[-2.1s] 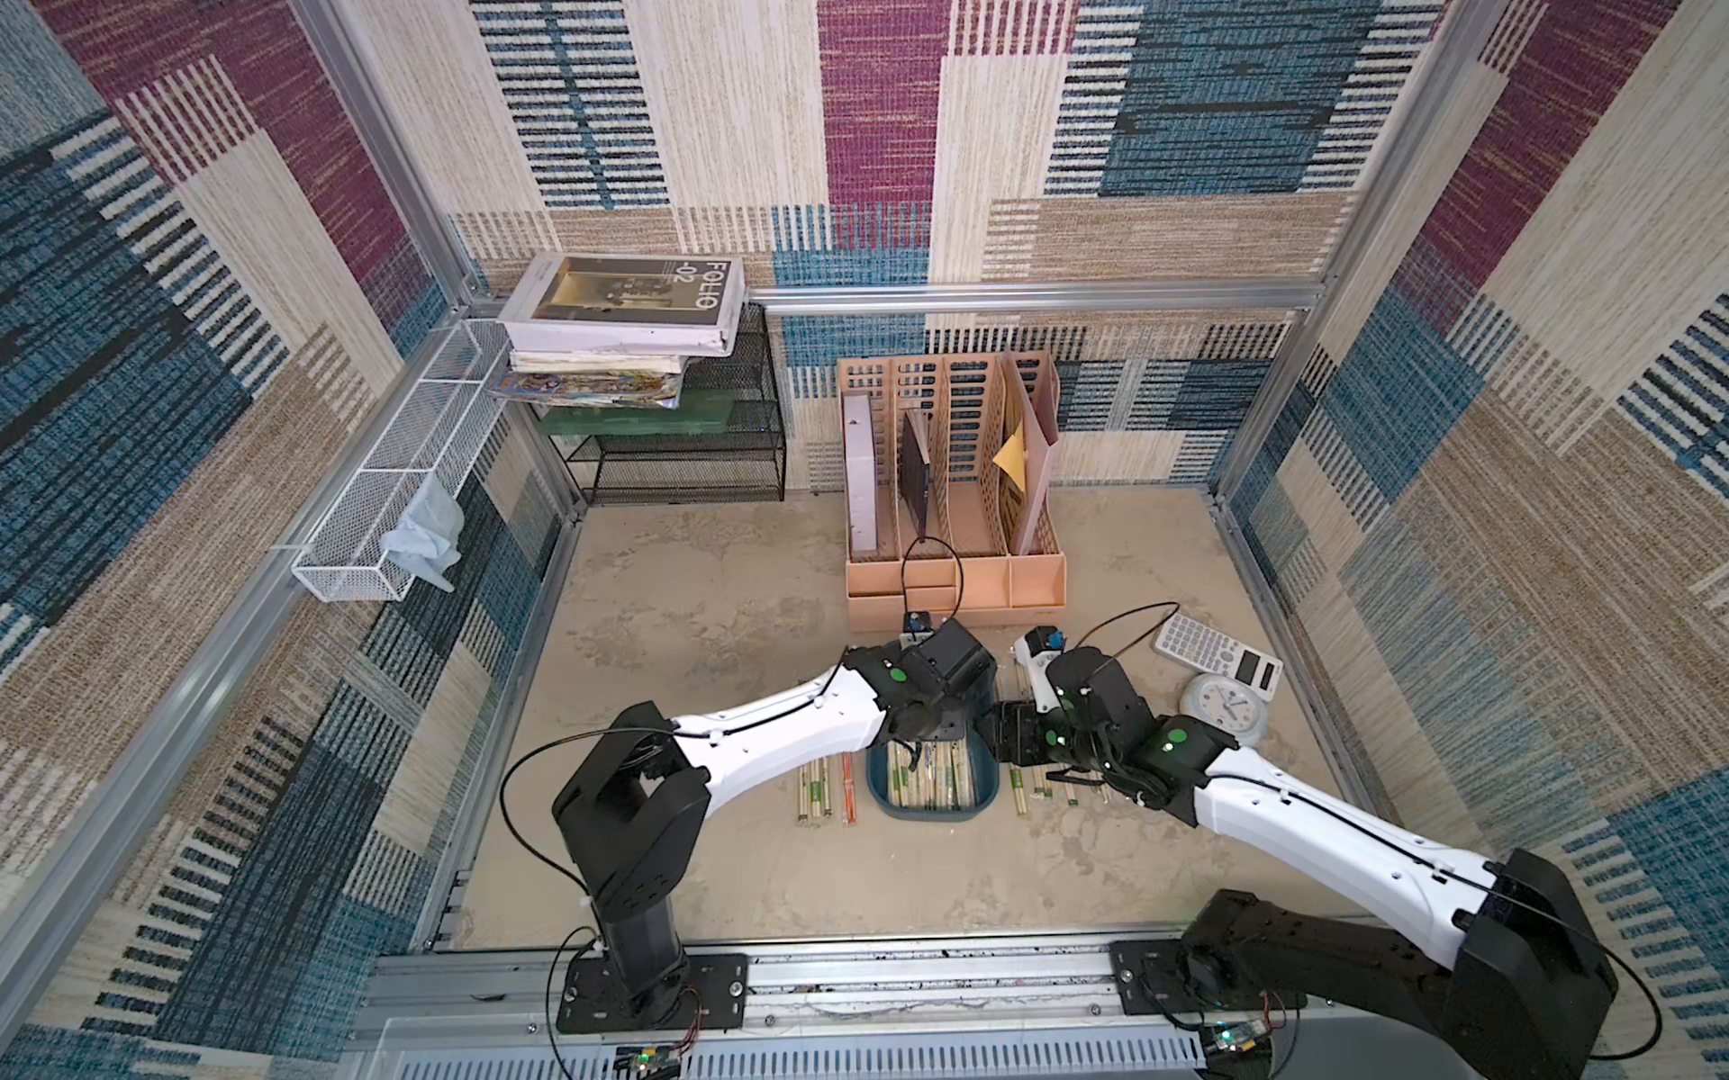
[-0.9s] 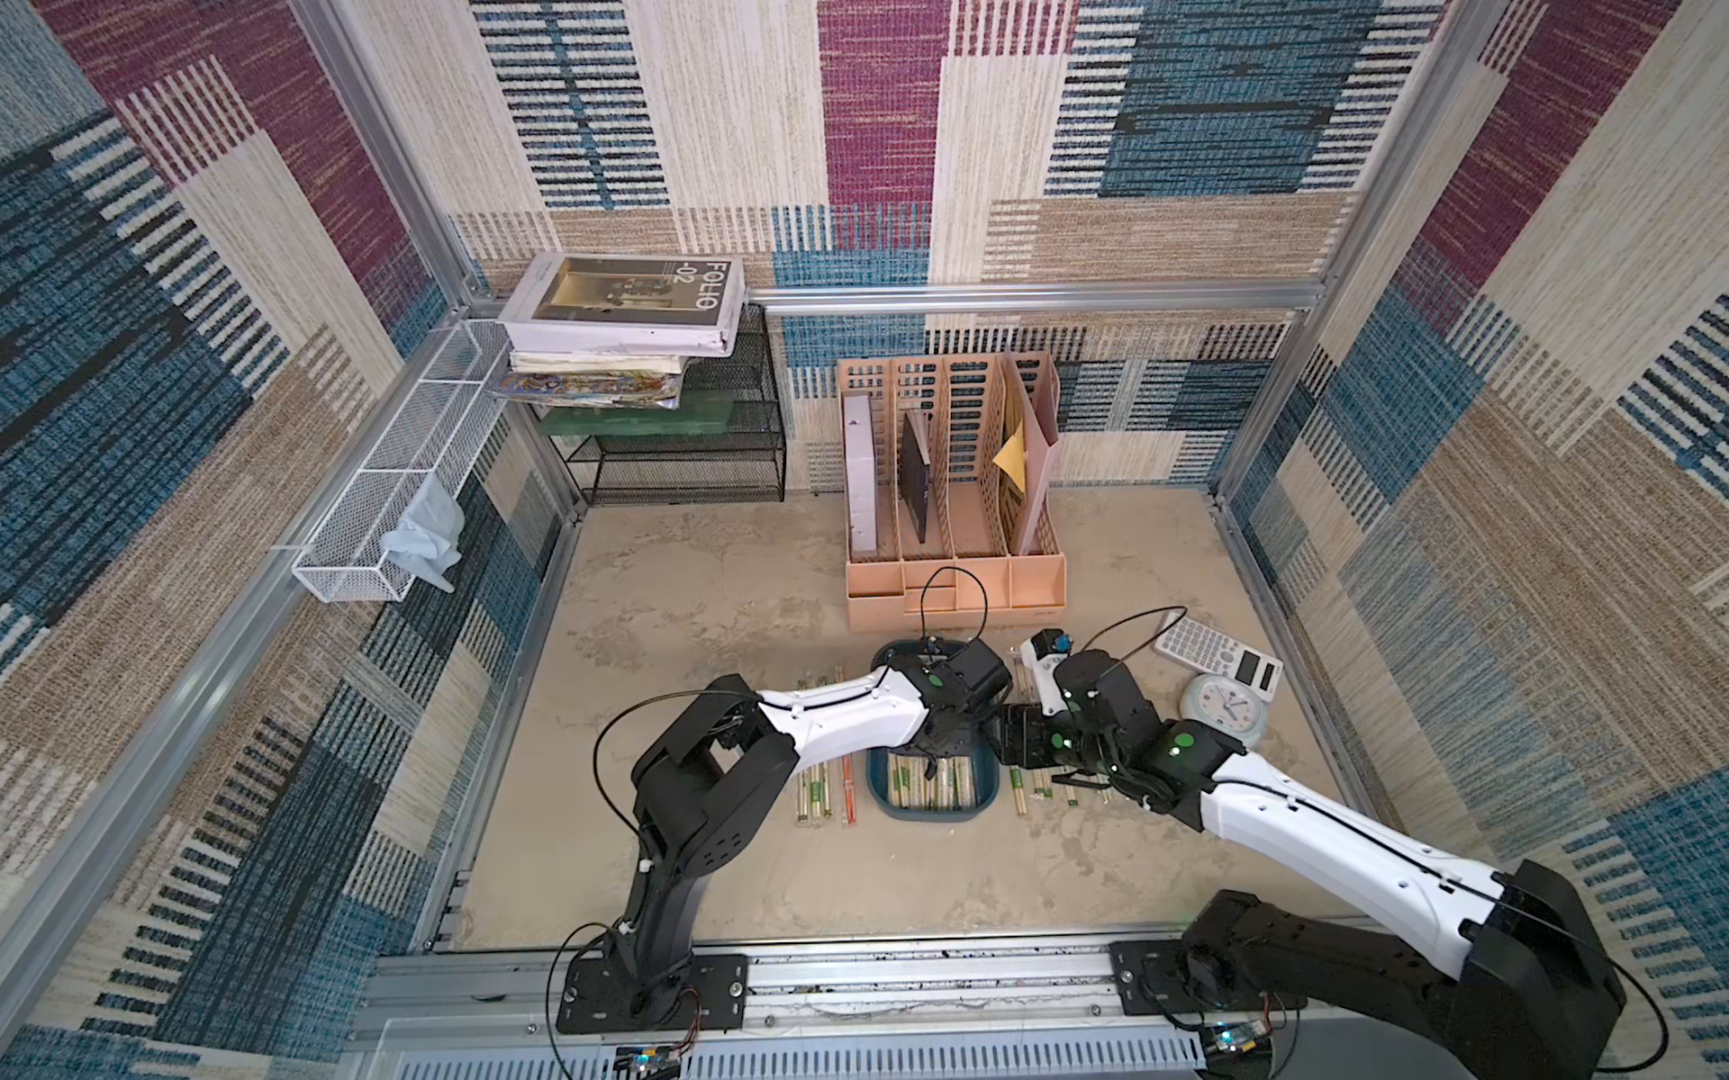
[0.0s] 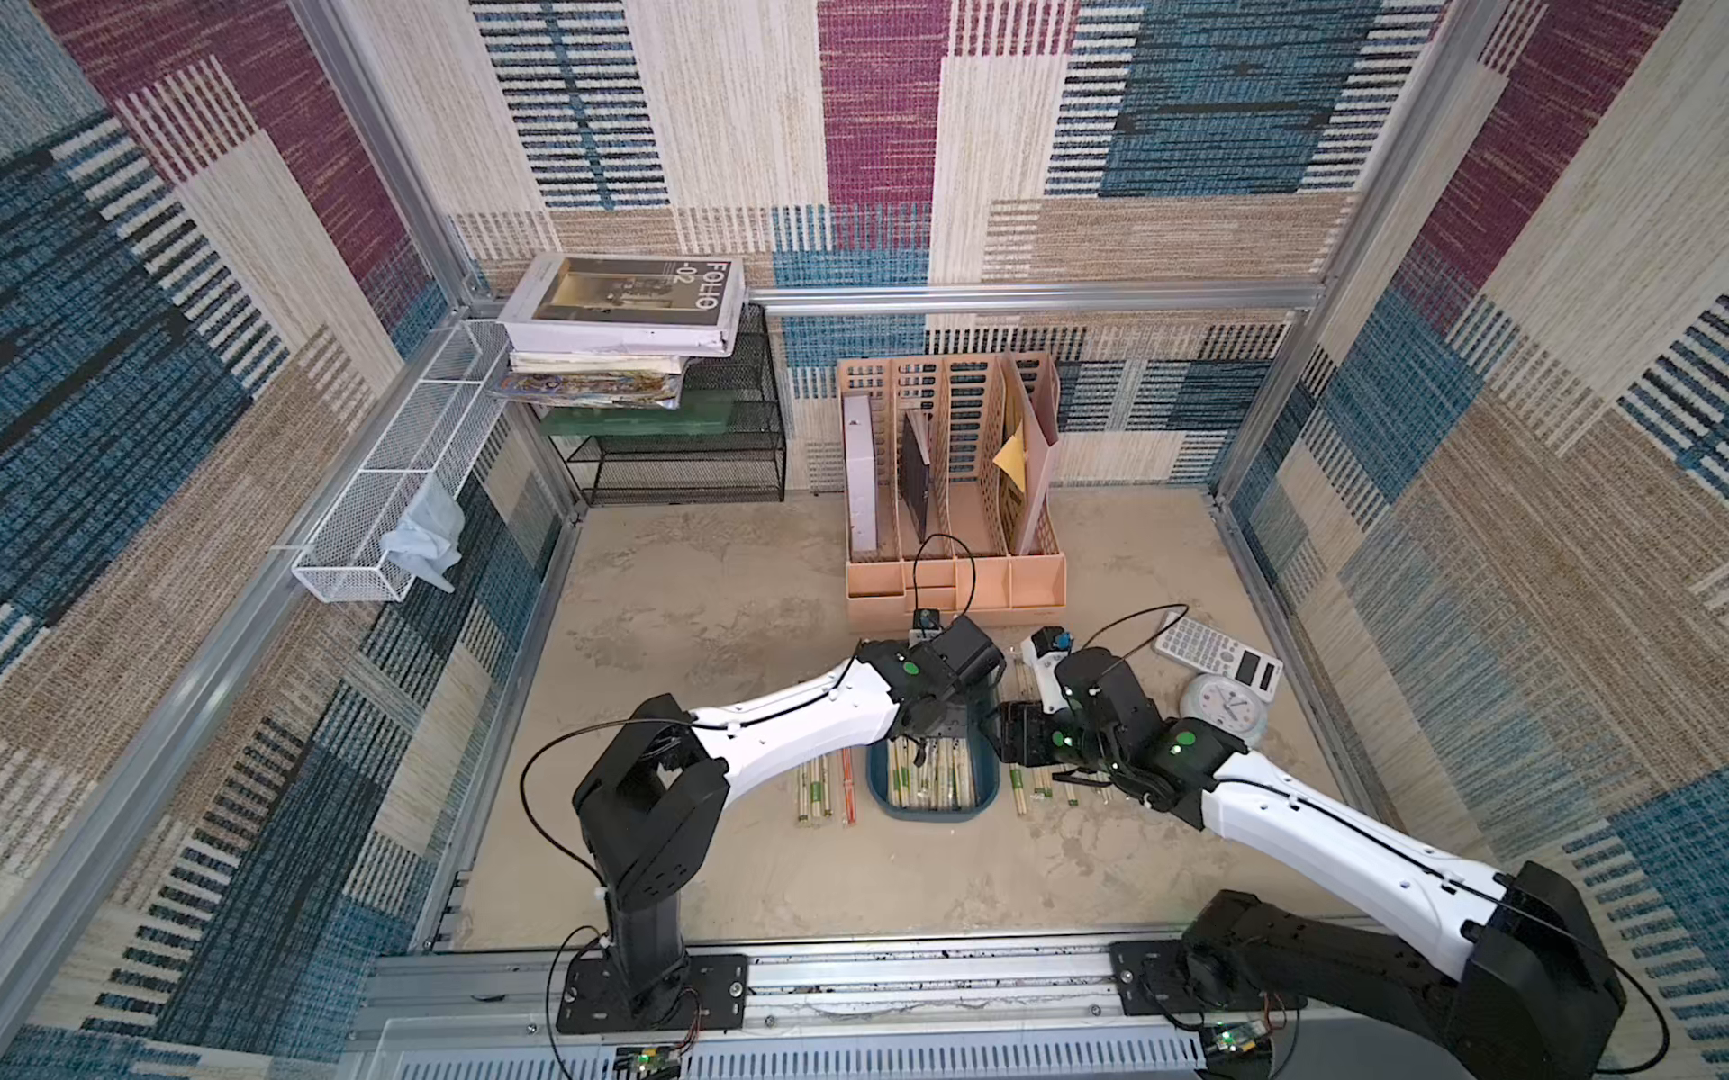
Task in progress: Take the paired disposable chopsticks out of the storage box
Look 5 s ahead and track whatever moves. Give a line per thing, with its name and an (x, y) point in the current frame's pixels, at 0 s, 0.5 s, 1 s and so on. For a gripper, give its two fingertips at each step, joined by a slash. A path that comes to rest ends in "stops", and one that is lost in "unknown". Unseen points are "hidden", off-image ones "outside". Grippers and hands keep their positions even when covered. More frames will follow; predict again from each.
wrapped chopstick pair: (921, 737) (851, 751) (786, 753) stops
robot's left gripper: (929, 712)/(932, 712) (854, 707)/(857, 707) (780, 734)/(783, 734) (778, 743)/(785, 743) (777, 725)/(806, 722) (850, 720)/(881, 717) (907, 720)/(935, 718) (897, 731)/(924, 732) stops
robot's right gripper: (979, 723)/(1021, 719) (964, 724)/(1006, 718) (929, 735)/(971, 725) (922, 736)/(964, 725) (929, 736)/(972, 725) (958, 722)/(1002, 716) (984, 726)/(1027, 723) stops

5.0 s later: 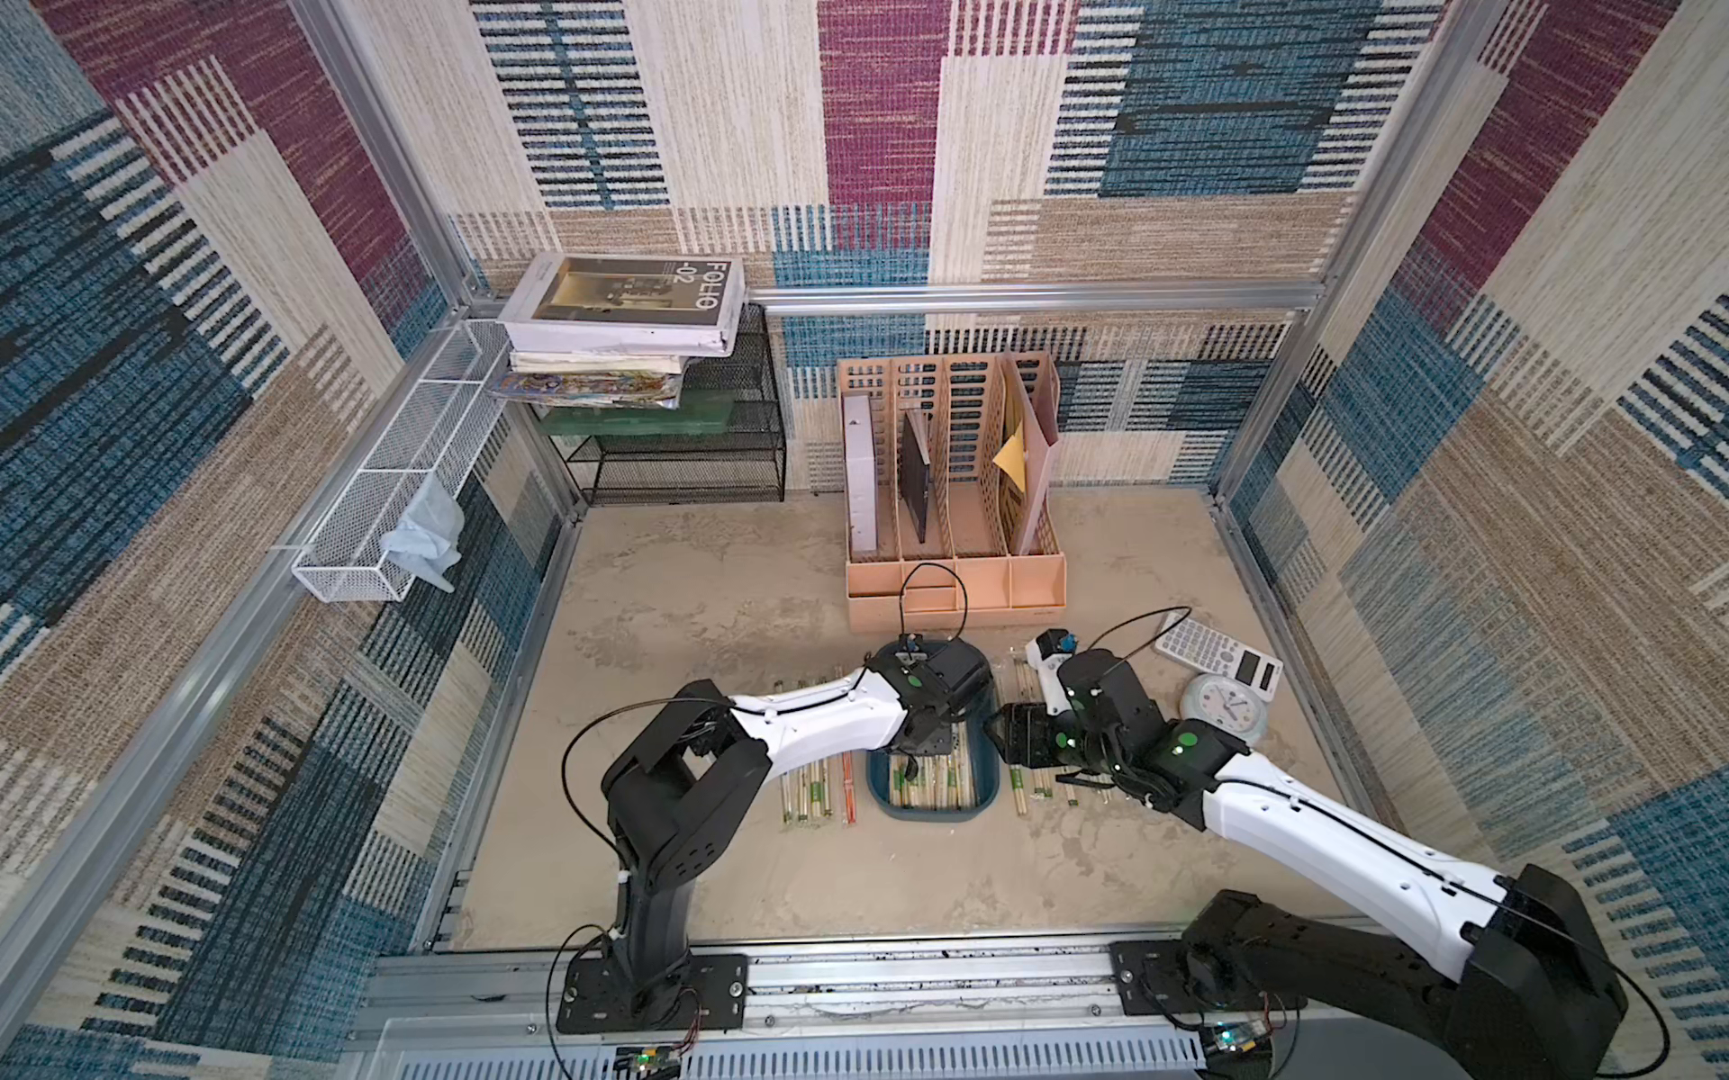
wrapped chopstick pair: (910, 740) (910, 740) (899, 740) (837, 748) (770, 756) stops
robot's left gripper: (903, 734)/(918, 735) (906, 735)/(913, 736) (912, 710)/(916, 710) (822, 719)/(827, 718) (759, 740)/(763, 740) (764, 752)/(771, 752) (757, 735)/(782, 733) (798, 713)/(826, 710) (883, 711)/(909, 709) (930, 724)/(944, 724) (926, 731)/(940, 731)
robot's right gripper: (985, 724)/(1027, 722) (985, 723)/(1028, 721) (977, 718)/(1020, 714) (932, 694)/(975, 691) (882, 634)/(922, 635) (865, 610)/(900, 613) (867, 618)/(898, 620) (909, 622)/(942, 622) (992, 694)/(1034, 697) (1009, 722)/(1052, 726) (1011, 720)/(1053, 726)

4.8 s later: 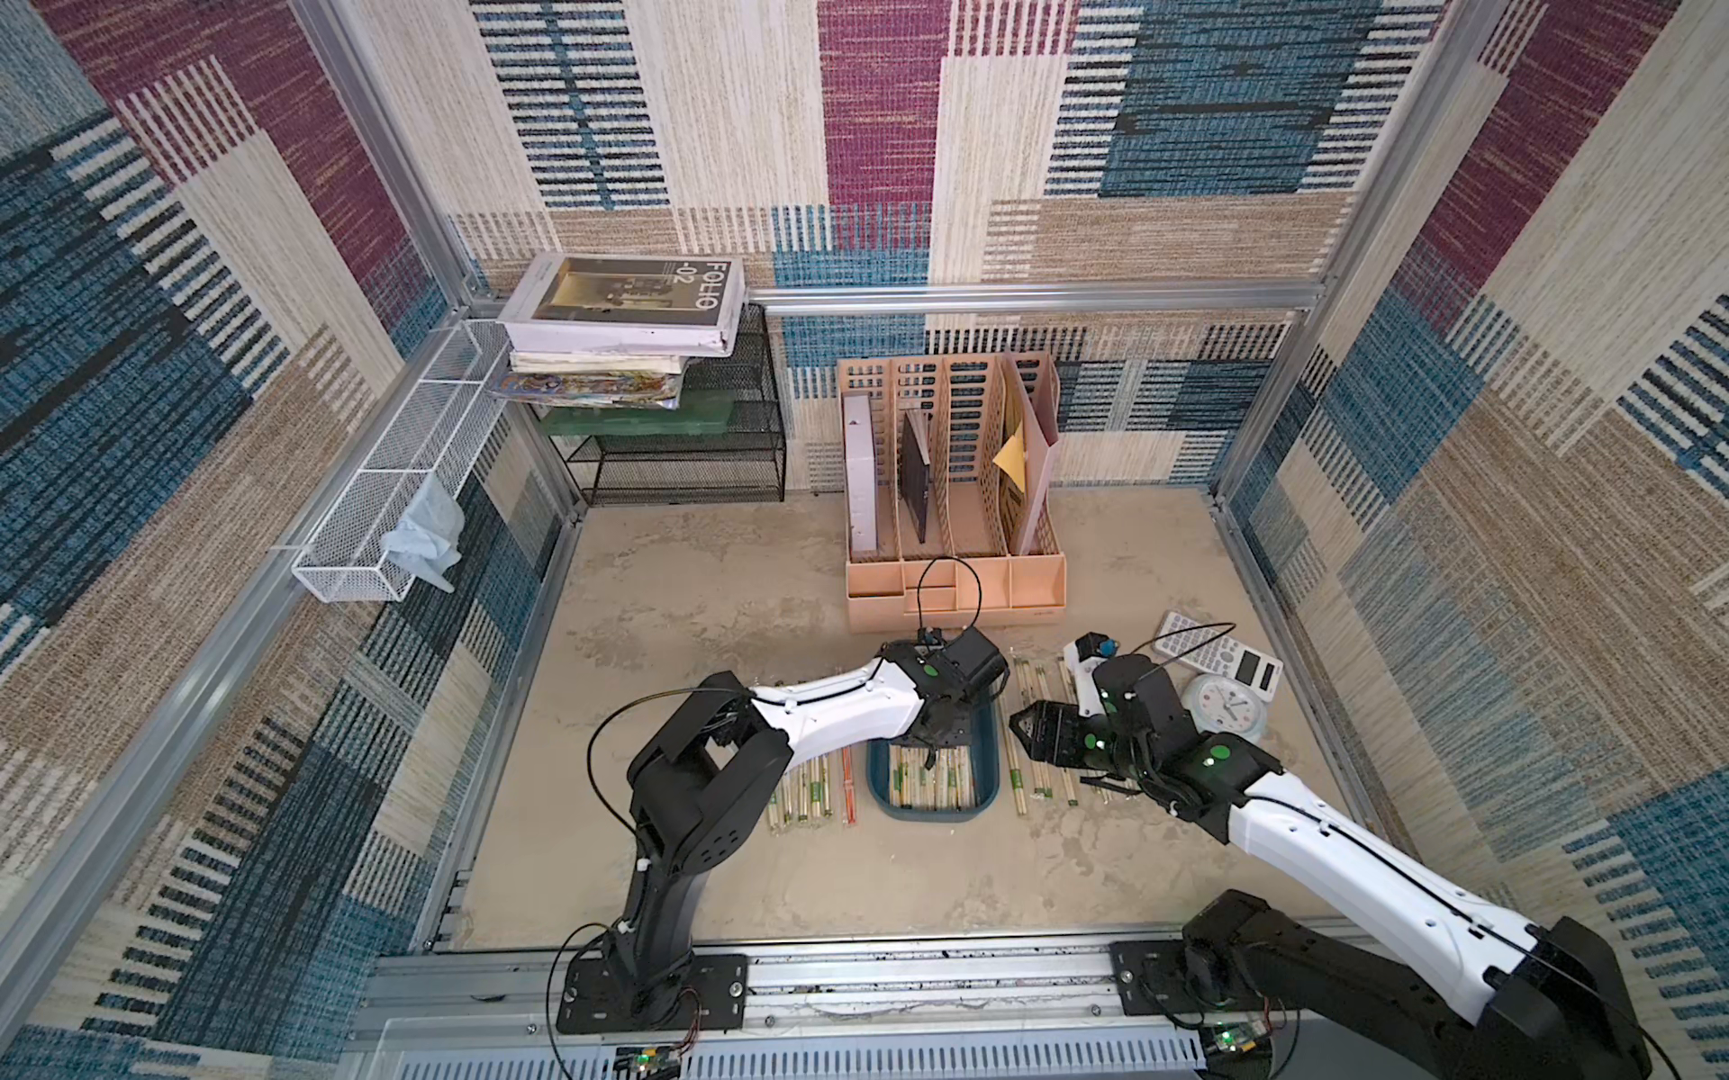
wrapped chopstick pair: (929, 740) (929, 740) (929, 740) (924, 738) (895, 735) (789, 760) (754, 765) stops
robot's left gripper: (928, 729)/(941, 730) (922, 732)/(936, 732) (923, 734)/(933, 735) (929, 721)/(935, 721) (907, 700)/(911, 700) (786, 729)/(790, 729) (738, 750)/(743, 749) (739, 751)/(749, 749) (736, 734)/(762, 728) (787, 726)/(813, 719) (879, 719)/(905, 716)
robot's right gripper: (1011, 721)/(1054, 727) (1010, 719)/(1053, 724) (1008, 716)/(1050, 721) (1007, 712)/(1049, 717) (982, 718)/(1024, 718) (933, 727)/(976, 720) (915, 732)/(958, 723) (918, 731)/(962, 723) (924, 732)/(969, 724) (944, 724)/(989, 718) (971, 722)/(1016, 719)

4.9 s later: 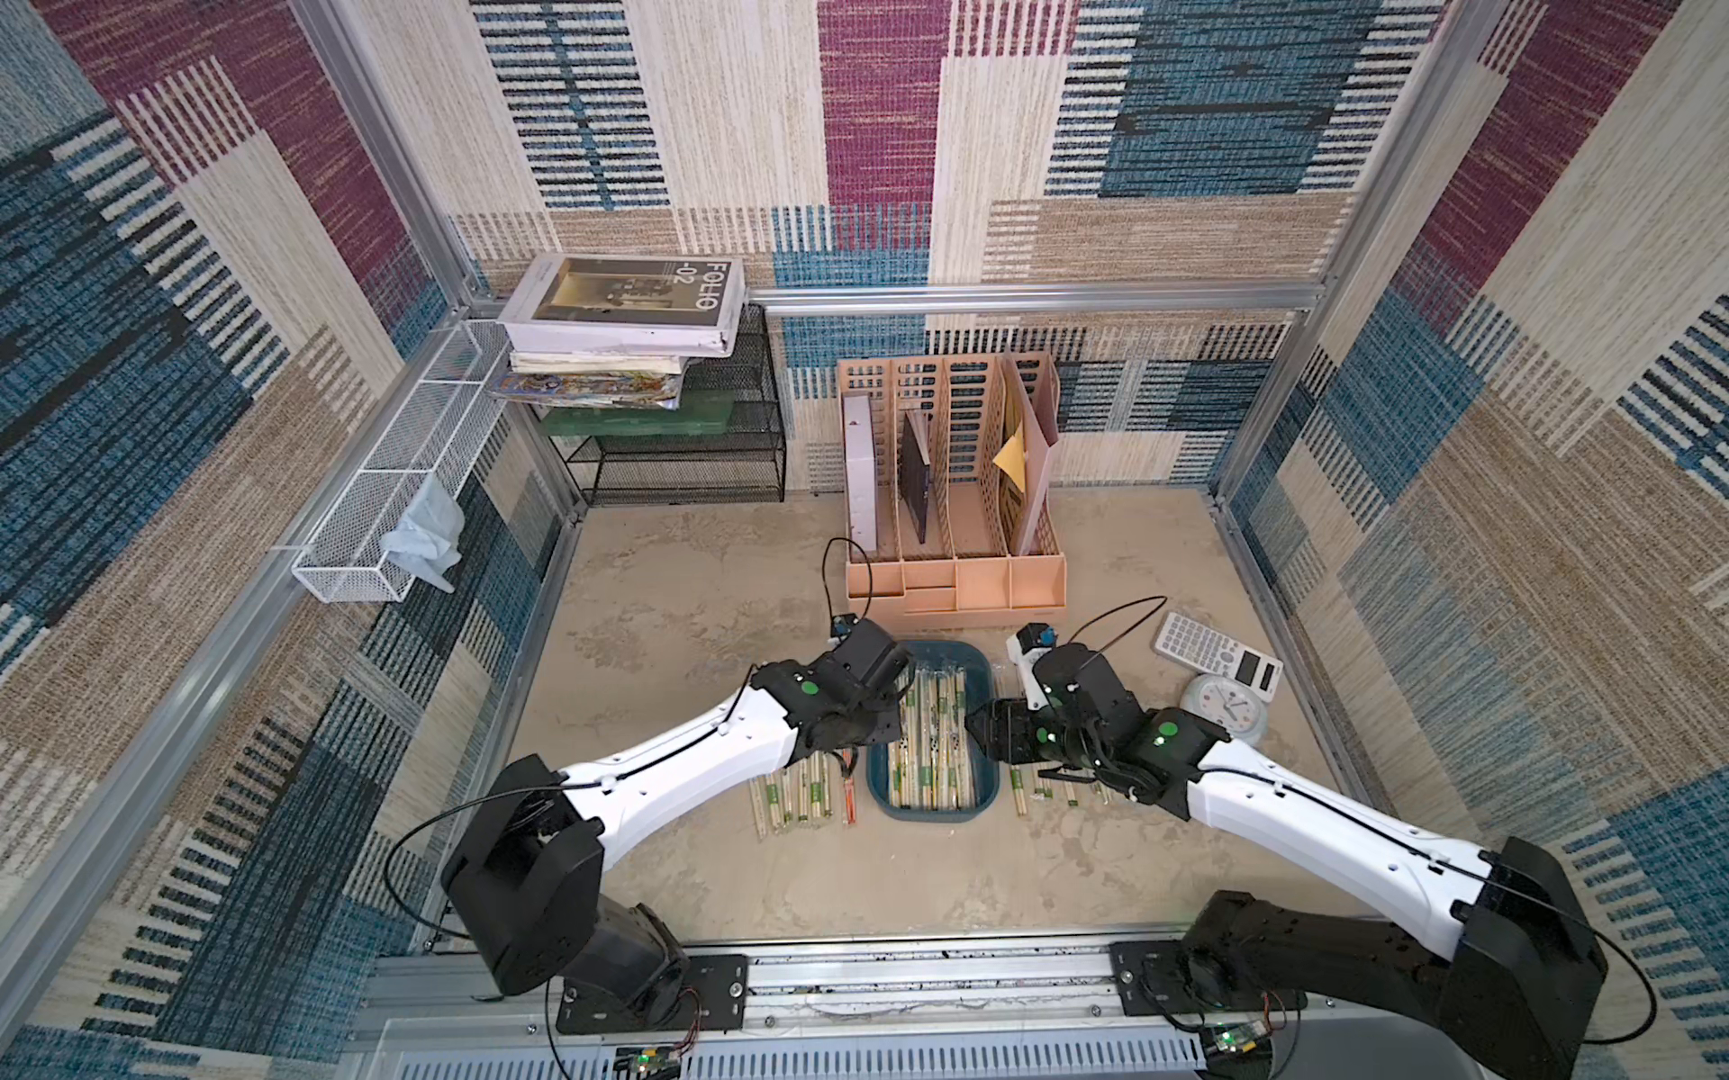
wrapped chopstick pair: (935, 740) (935, 740) (935, 740) (935, 740) (931, 740) (907, 738) (823, 751) (746, 775) stops
robot's left gripper: (863, 719)/(889, 715) (924, 722)/(943, 722) (925, 730)/(941, 730) (927, 734)/(941, 734) (936, 728)/(939, 728) (931, 705)/(934, 705) (833, 717)/(837, 716) (738, 753)/(742, 752) (721, 757)/(724, 756) (718, 756)/(737, 750) (727, 734)/(753, 724)
robot's right gripper: (967, 721)/(1012, 718) (985, 729)/(1030, 728) (987, 733)/(1031, 731) (989, 733)/(1033, 731) (989, 733)/(1034, 732) (981, 735)/(1025, 732) (940, 742)/(984, 734) (900, 750)/(944, 738) (885, 749)/(930, 736) (890, 745)/(935, 733) (909, 738)/(954, 728)

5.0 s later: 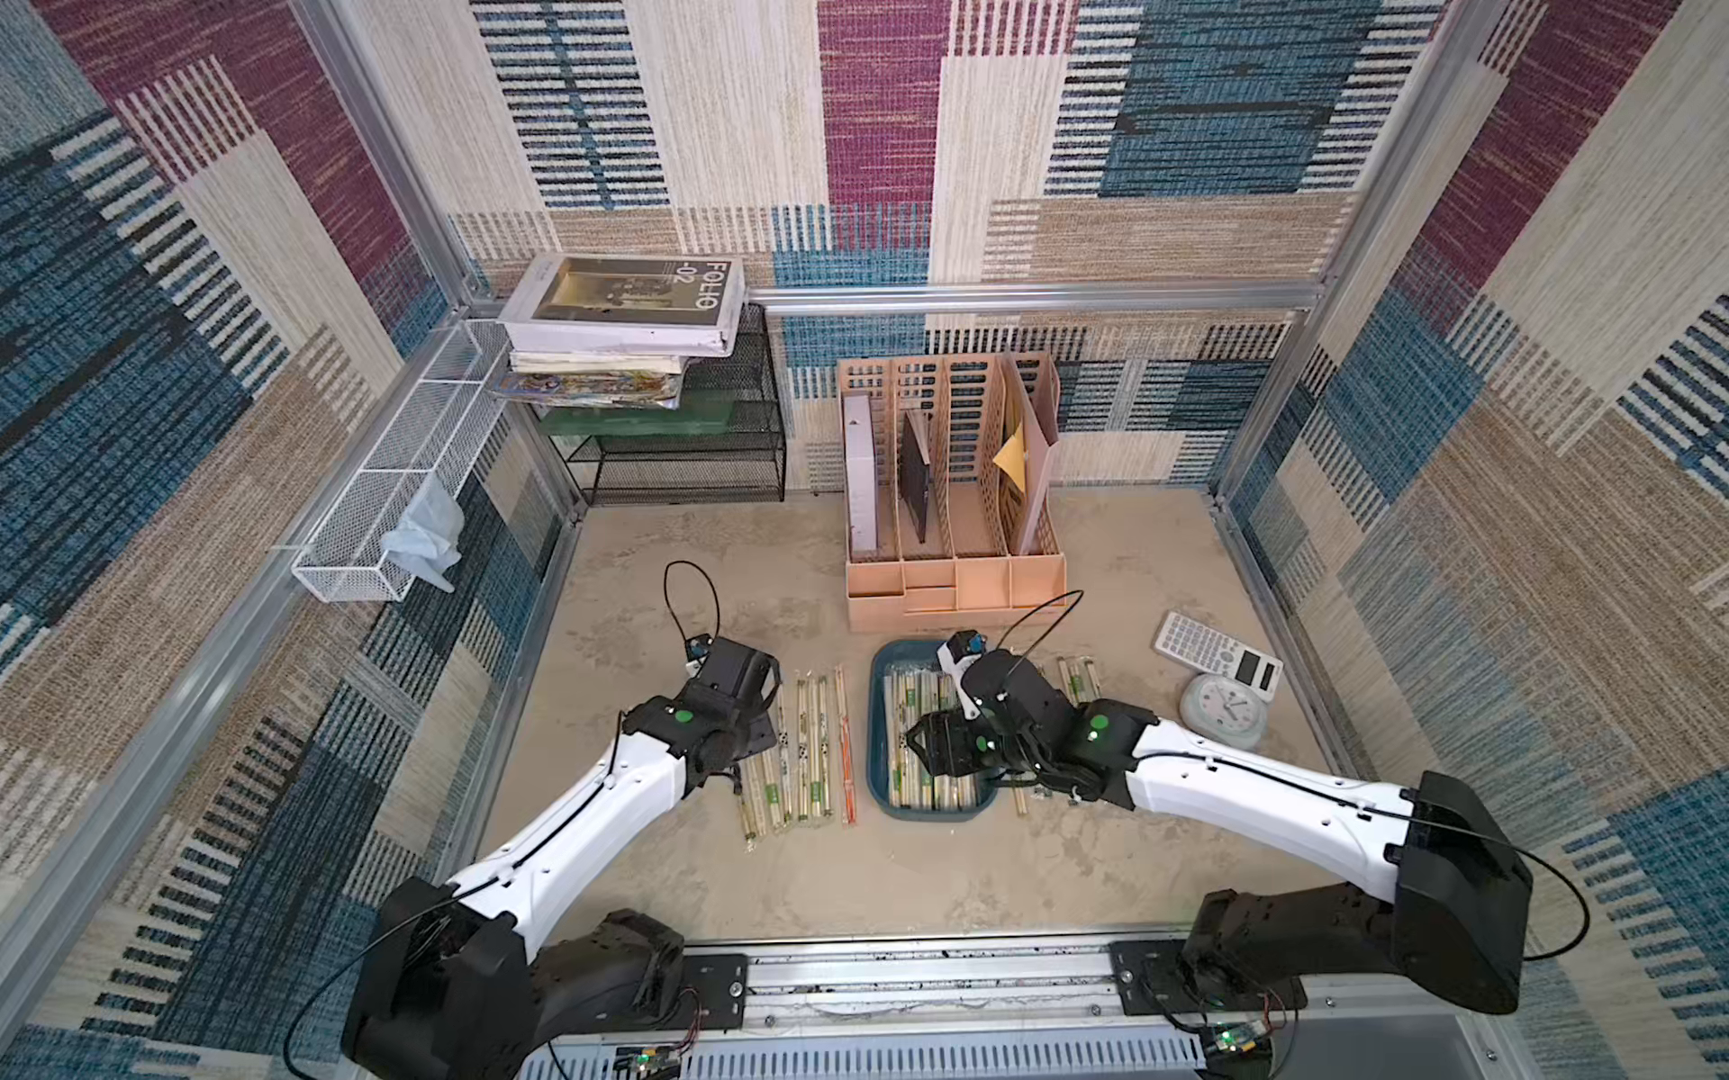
wrapped chopstick pair: (905, 740) (905, 740) (905, 740) (905, 740) (905, 740) (905, 740) (903, 734) (889, 724) (830, 740) (810, 750) (826, 751)
robot's left gripper: (727, 734)/(753, 724) (797, 724)/(823, 715) (892, 707)/(917, 703) (911, 718)/(930, 716) (898, 727)/(914, 726) (901, 728)/(909, 727) (908, 713)/(912, 713) (899, 686)/(902, 686) (822, 700)/(826, 699) (811, 722)/(814, 721) (830, 733)/(833, 732)
robot's right gripper: (909, 738)/(954, 728) (935, 728)/(980, 722) (972, 725)/(1017, 723) (984, 731)/(1029, 730) (982, 734)/(1026, 733) (981, 733)/(1025, 732) (980, 733)/(1025, 731) (961, 734)/(1005, 730) (925, 744)/(970, 734) stops

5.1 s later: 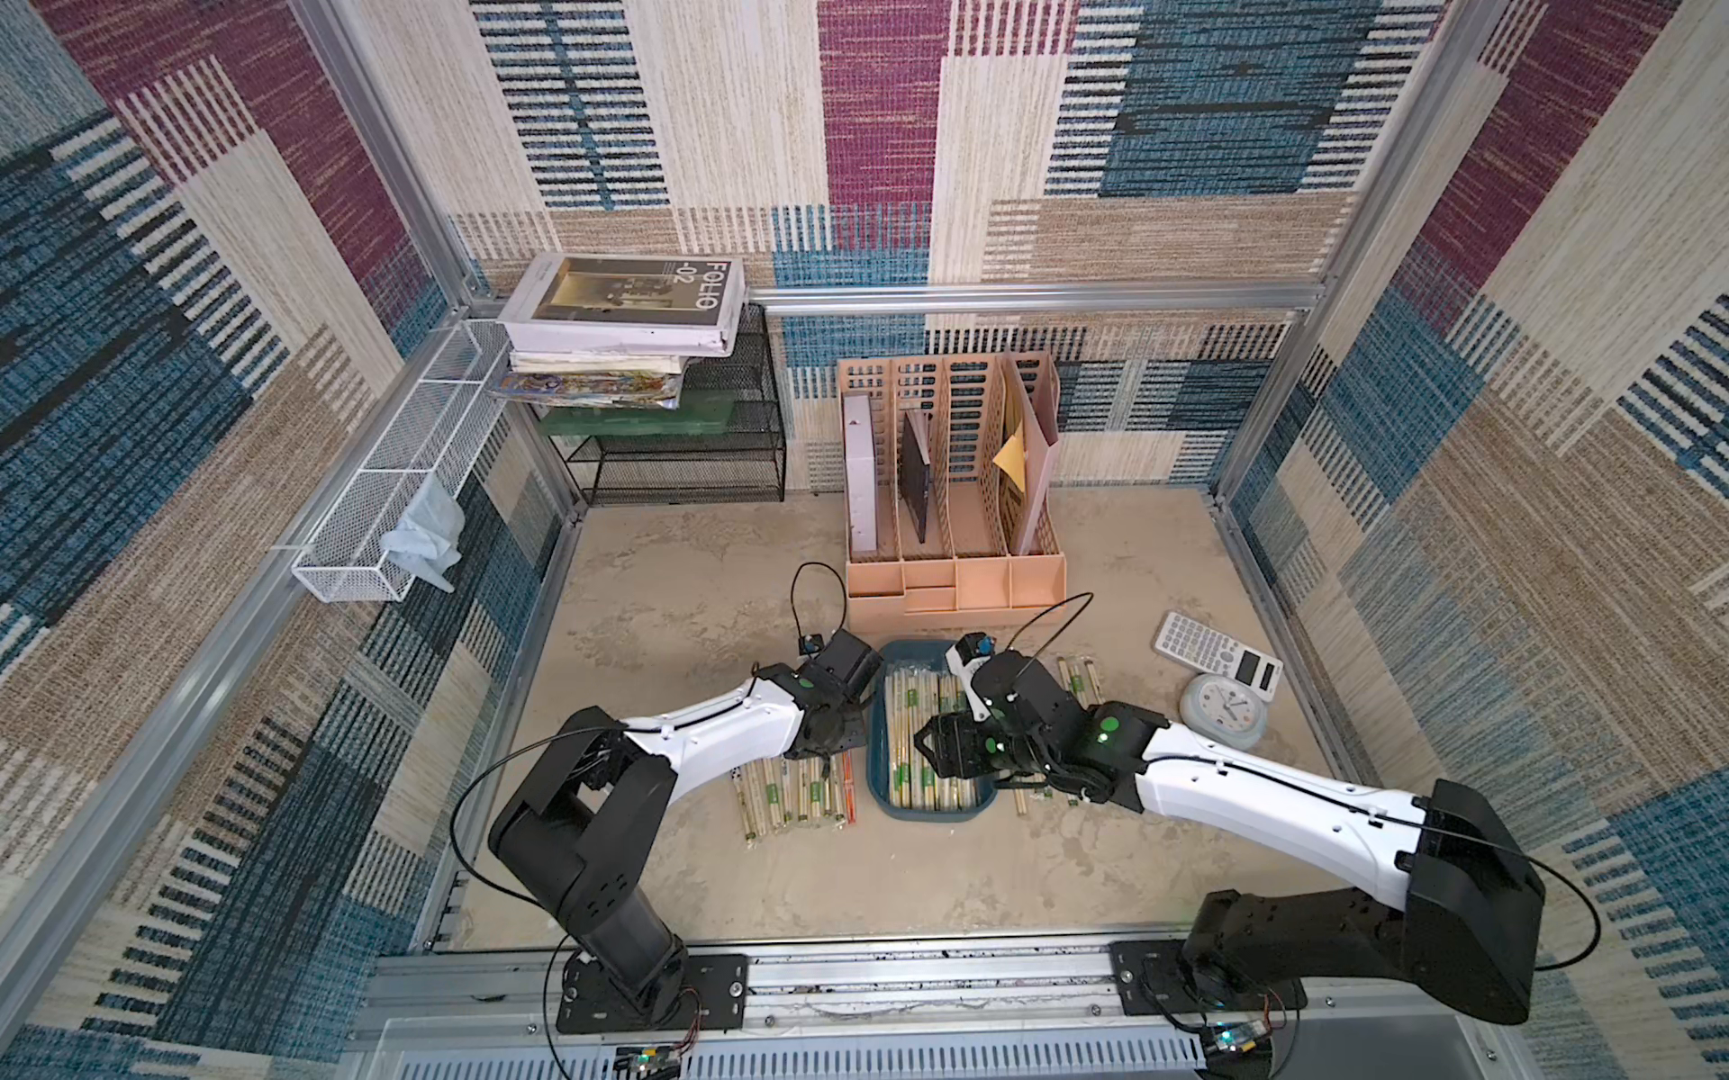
wrapped chopstick pair: (943, 737) (943, 737) (943, 737) (943, 737) (940, 735) (932, 729) (924, 723) (874, 732) (836, 746) (842, 751) (853, 750)
robot's left gripper: (830, 734)/(834, 733) (823, 708)/(849, 703) (873, 698)/(899, 694) (939, 716)/(961, 715) (949, 728)/(962, 727) (958, 729)/(961, 728) (954, 703)/(957, 703) (900, 692)/(903, 692) (833, 721)/(836, 720) (849, 732)/(852, 731) (848, 727)/(868, 723)
robot's right gripper: (917, 741)/(962, 731) (919, 739)/(964, 730) (944, 737)/(989, 730) (985, 733)/(1030, 732) (994, 739)/(1039, 739) (995, 737)/(1040, 737) (990, 735)/(1035, 734) (967, 739)/(1011, 735) (946, 740)/(991, 733) stops

